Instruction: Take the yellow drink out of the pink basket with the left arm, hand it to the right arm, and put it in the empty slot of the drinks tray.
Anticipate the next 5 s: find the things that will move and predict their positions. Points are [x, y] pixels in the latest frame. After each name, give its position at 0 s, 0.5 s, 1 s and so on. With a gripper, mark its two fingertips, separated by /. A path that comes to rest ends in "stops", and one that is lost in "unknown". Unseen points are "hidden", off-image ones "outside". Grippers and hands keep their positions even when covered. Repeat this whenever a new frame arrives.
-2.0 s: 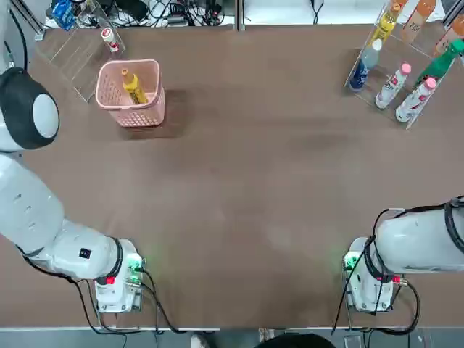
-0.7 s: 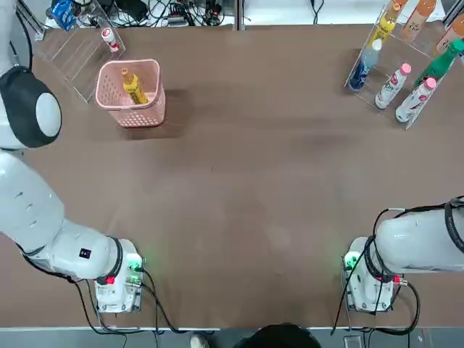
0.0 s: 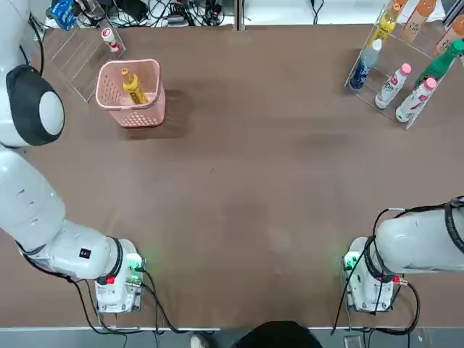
left gripper: [75, 15]/[97, 7] [88, 24]/[112, 17] [103, 40]/[128, 32] [113, 55]/[136, 47] [117, 67]/[138, 60] [119, 75]/[139, 69] [120, 77]/[138, 71] [122, 76]/[136, 71] [123, 76]/[135, 72] stops

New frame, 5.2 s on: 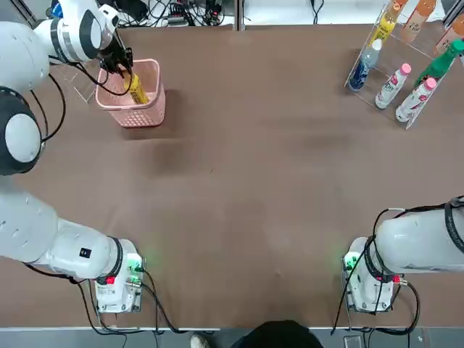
yellow drink bottle: [136, 90] [136, 89] [137, 86] [137, 76] [131, 67] [132, 49] [149, 42] [171, 47] [191, 56] [210, 67] [221, 71]
left gripper: [123, 76]/[131, 72] [123, 76]/[131, 72] [124, 71]/[132, 68] [120, 57]/[129, 54] [113, 45]/[123, 42] [114, 23]/[124, 20] [132, 14]/[142, 11] [157, 20]/[167, 17] [181, 32]/[191, 30] [203, 45]/[212, 44] [215, 52]/[225, 51]

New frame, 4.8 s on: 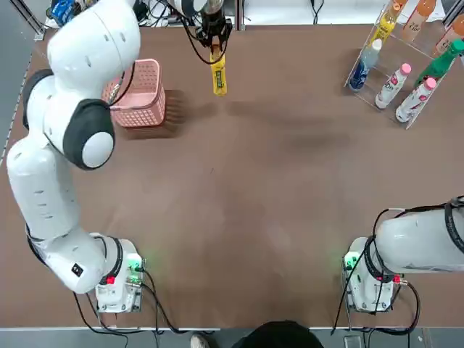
yellow drink bottle: [218, 72] [226, 70] [237, 73] [241, 76] [243, 77] stops
left gripper: [212, 52]/[221, 51] [220, 52]/[230, 51] [231, 57]/[241, 55] [235, 62]/[244, 60] [237, 63]/[247, 61] [238, 66]/[249, 63] [232, 58]/[249, 53] [215, 38]/[238, 31] outside outside outside

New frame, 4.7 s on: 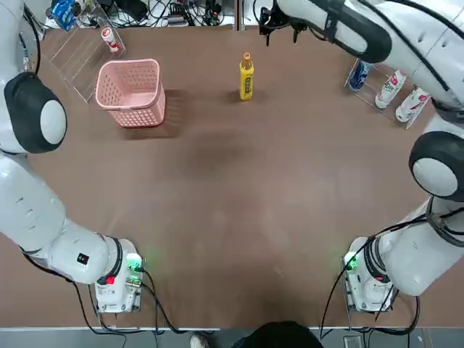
yellow drink bottle: [246, 78] [246, 78] [246, 78] [246, 78] [246, 78] [246, 78] [246, 78] [246, 78] [246, 78] [248, 76] [268, 60]
right gripper: [268, 46]/[295, 43] [258, 41]/[283, 39] [248, 36]/[271, 36] [244, 43]/[266, 43] [241, 53]/[263, 53] [240, 60]/[260, 60] [240, 62]/[256, 62] [242, 63]/[253, 63] [242, 63]/[252, 63] [244, 60]/[253, 60] [265, 40]/[275, 40]

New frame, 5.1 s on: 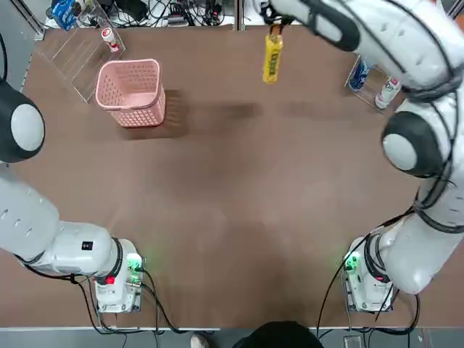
yellow drink bottle: [273, 56] [315, 40] [379, 20] [418, 21] [429, 19] [423, 19] [420, 23] [417, 28] [412, 36] [409, 43] [407, 46]
right gripper: [270, 35]/[281, 36] [316, 12]/[327, 15] outside outside outside outside outside [428, 2]/[438, 6] [423, 11]/[433, 16] [418, 19]/[428, 24] [415, 22]/[427, 28]

